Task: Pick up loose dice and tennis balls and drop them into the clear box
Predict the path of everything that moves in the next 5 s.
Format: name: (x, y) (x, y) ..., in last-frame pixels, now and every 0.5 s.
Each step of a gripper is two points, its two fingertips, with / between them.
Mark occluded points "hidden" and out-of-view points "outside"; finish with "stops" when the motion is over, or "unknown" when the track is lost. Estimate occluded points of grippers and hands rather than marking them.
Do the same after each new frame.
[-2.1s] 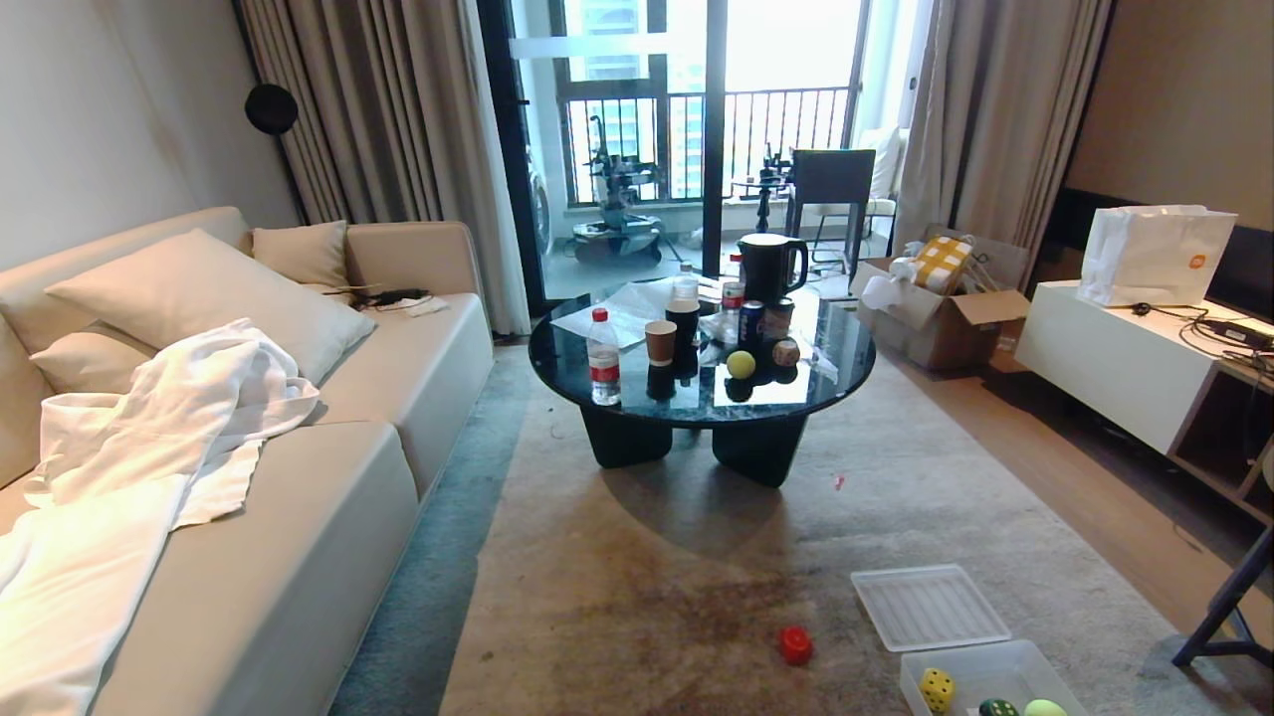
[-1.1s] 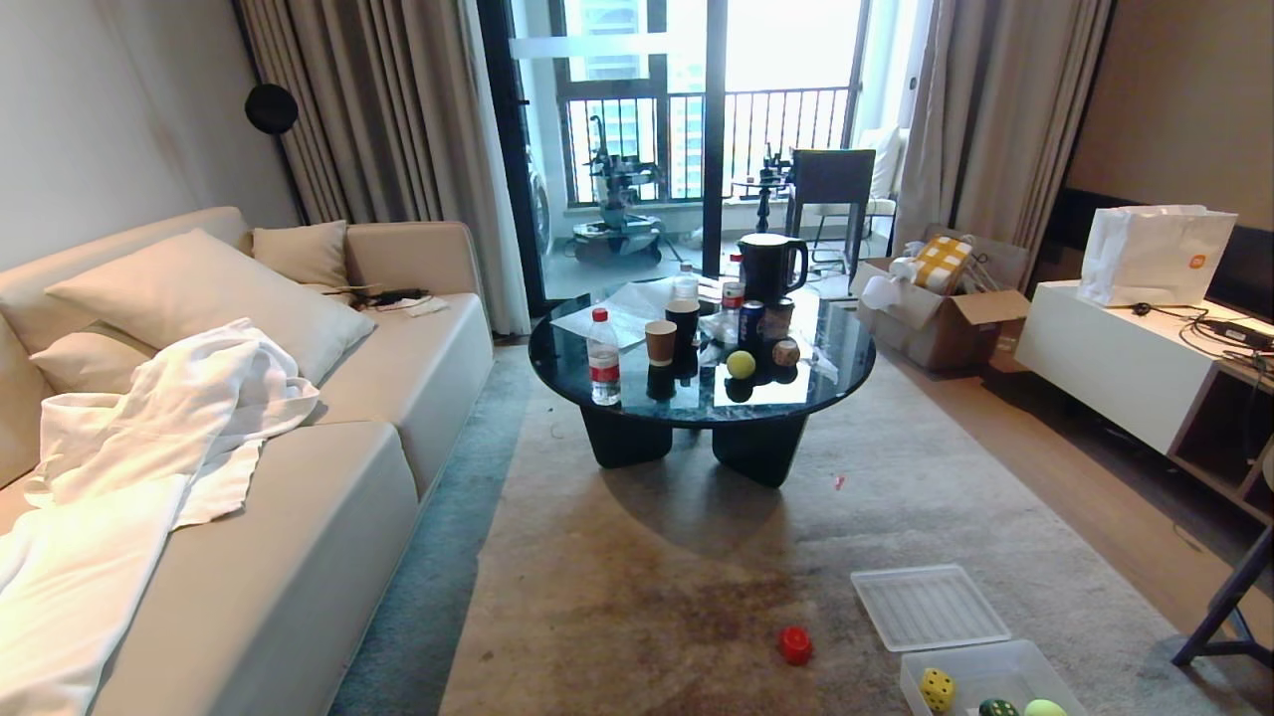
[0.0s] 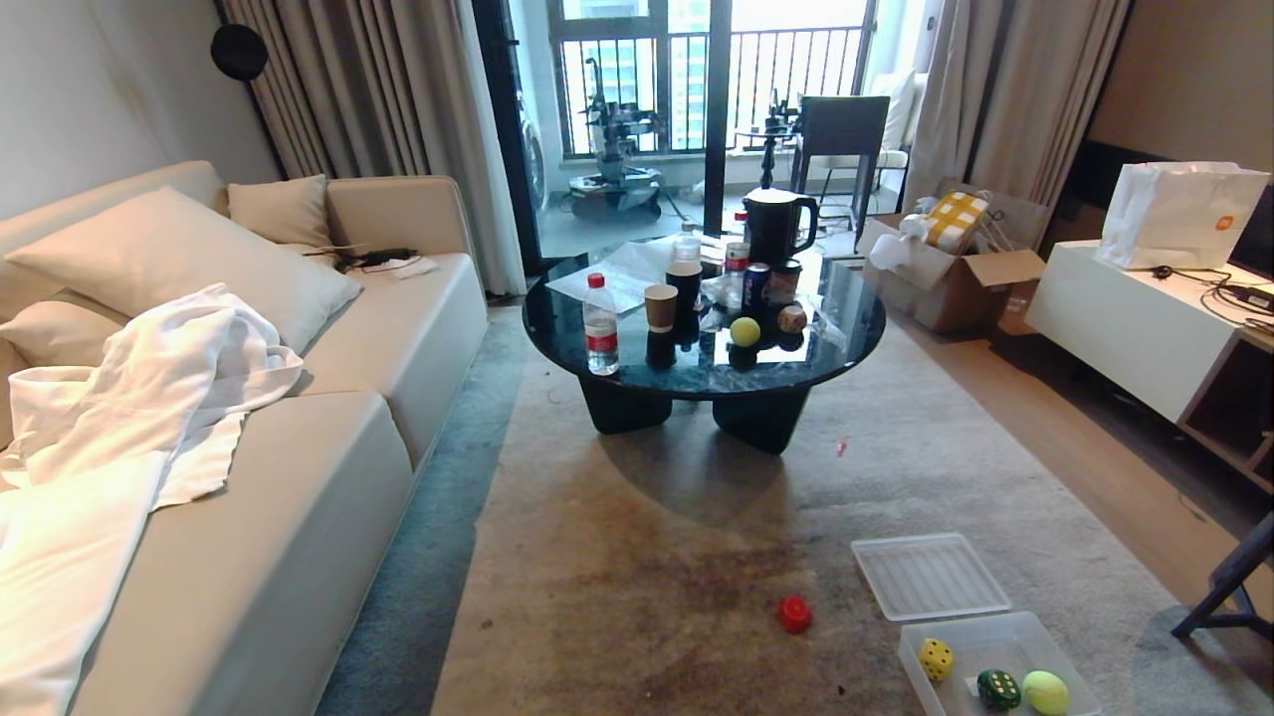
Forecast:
red die: (794, 615) (795, 582) (797, 551) (800, 521) (804, 492) (809, 464) (816, 438) (827, 410) (839, 383) (852, 359) (862, 344)
green die: (997, 690) (998, 660) (1000, 631) (1005, 601) (1011, 574) (1020, 549) (1033, 525) (1049, 503) (1069, 482) (1091, 463) (1107, 453)

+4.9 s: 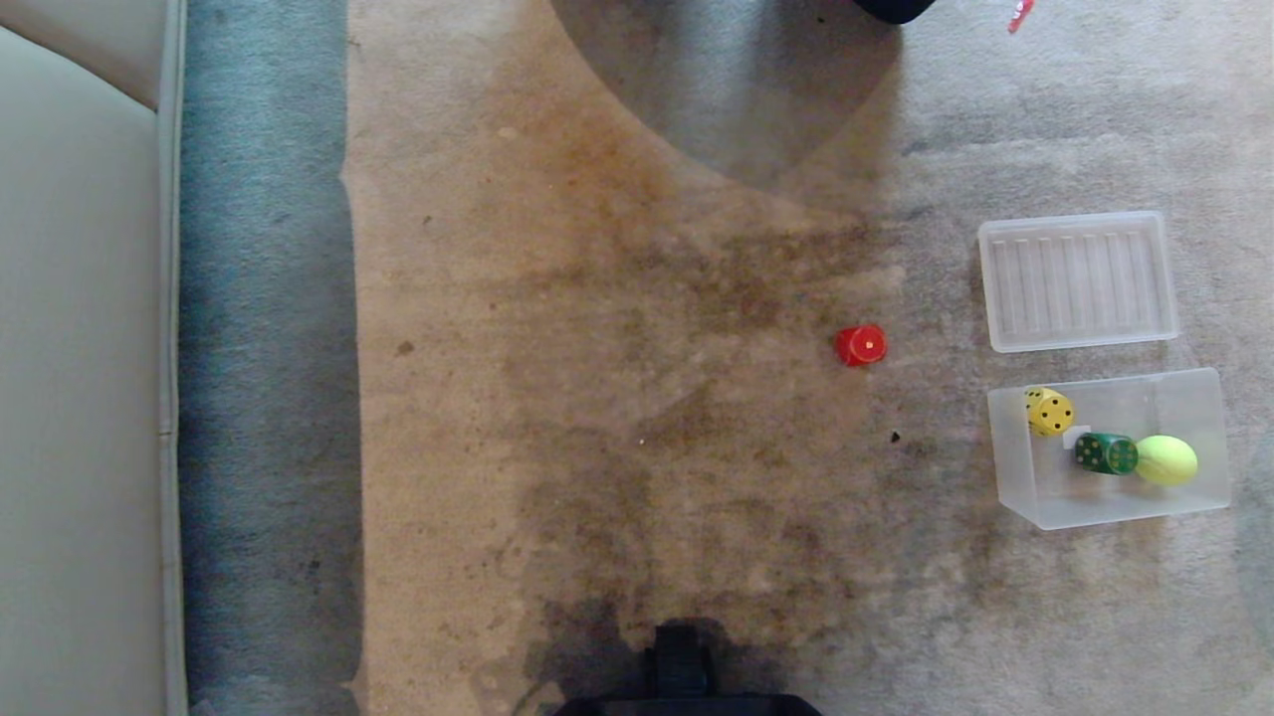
robot's right gripper: outside outside outside (1204, 543)/(1206, 543) (1000, 414)/(1001, 414) (918, 419)/(939, 418) (881, 414)/(933, 402) (848, 368)/(908, 347) (835, 358)/(899, 335) (836, 344)/(884, 327) (847, 347)/(881, 336)

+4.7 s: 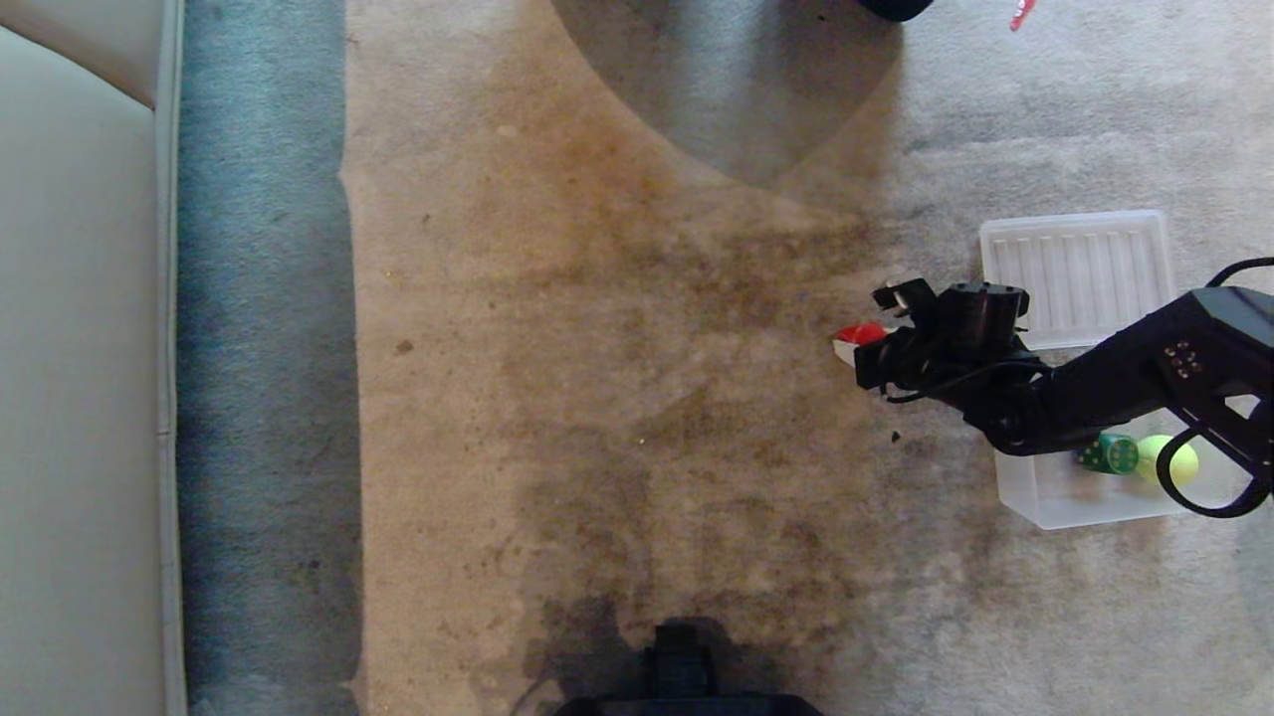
red die: (862, 344) (893, 369) (924, 394) (1049, 508) (1175, 622) (1258, 698) (1263, 705) hidden hidden hidden hidden
green die: (1107, 453) (1107, 453) (1107, 453) (1107, 453) (1107, 453) (1107, 453) (1107, 453) (1107, 453) (1072, 430) (1007, 386) (942, 342)
robot's right gripper: (843, 342)/(877, 330) (858, 342)/(893, 331) (912, 388)/(951, 376) (1136, 543)/(1197, 529) (1216, 681)/outside (1221, 681)/outside (1228, 701)/outside outside stops

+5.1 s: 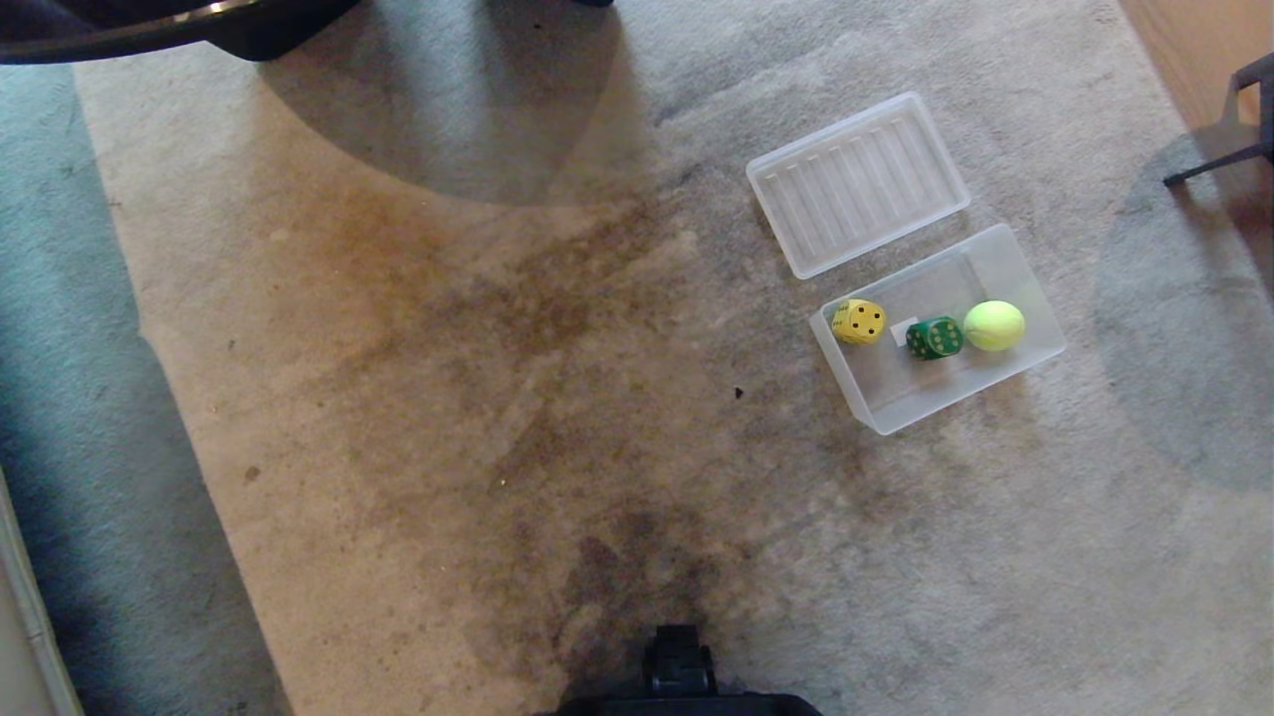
red die: hidden hidden hidden hidden hidden hidden hidden (1226, 536) (1101, 394) (1035, 360) (969, 327)
robot's right gripper: outside outside outside outside outside outside outside (1196, 509)/(1257, 523) (1072, 380)/(1126, 395) (993, 339)/(1038, 351) (945, 303)/(981, 314)

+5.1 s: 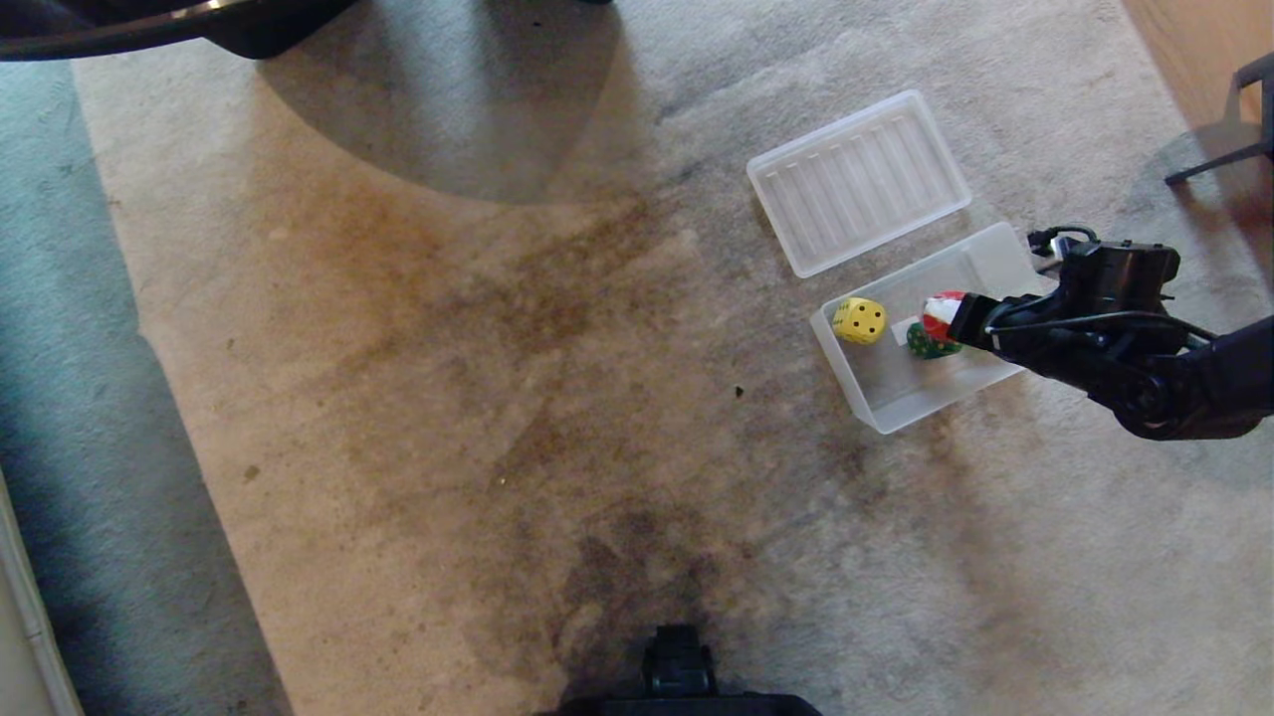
red die: (952, 318) (933, 322) (918, 308) (914, 303) stops
robot's right gripper: (932, 303)/(967, 313) (913, 314)/(946, 322) (906, 297)/(937, 305) (904, 286)/(940, 294) (895, 289)/(948, 301) (938, 315)/(985, 328) (1094, 389)/(1096, 389) (1270, 658)/(1272, 657) outside outside outside

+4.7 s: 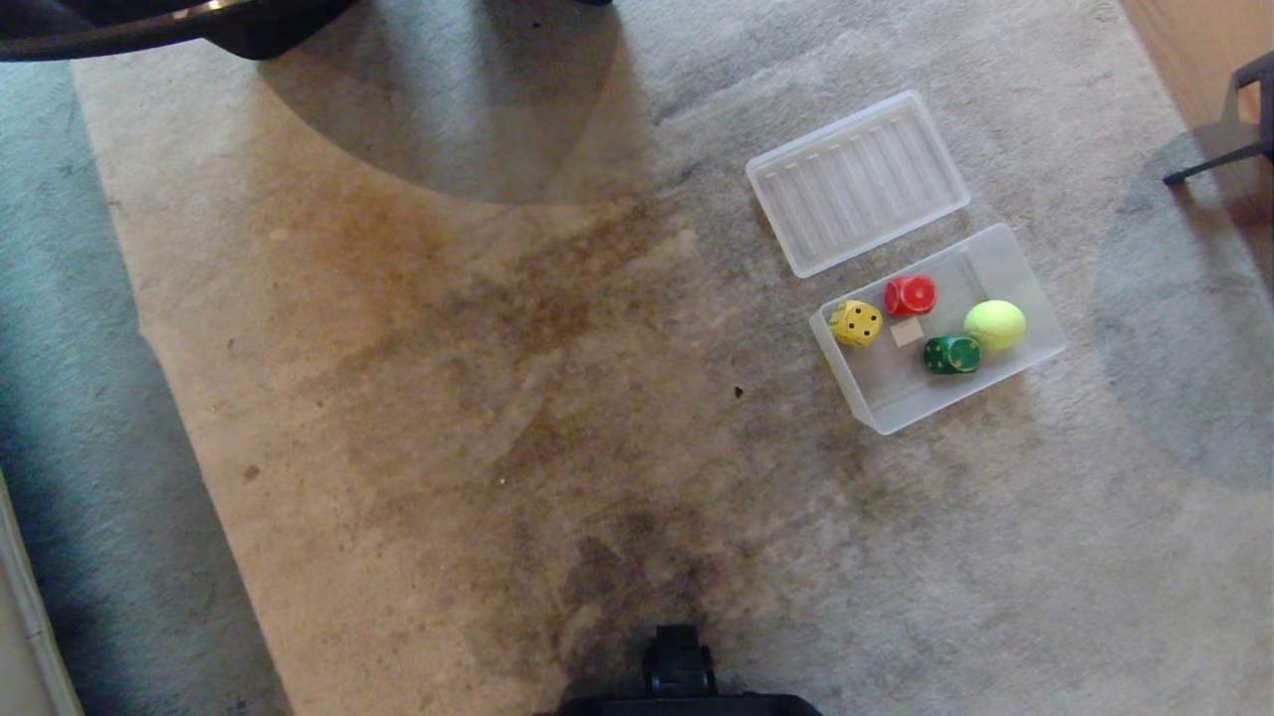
red die: (910, 296) (910, 296) (910, 296) (910, 296) (910, 296) (918, 299) (962, 324) (1048, 378) (1106, 420) (1087, 433) (1062, 456)
green die: (952, 354) (952, 354) (952, 354) (952, 354) (952, 354) (959, 357) (997, 385) (1072, 444) (1123, 490) (1109, 501) (1088, 521)

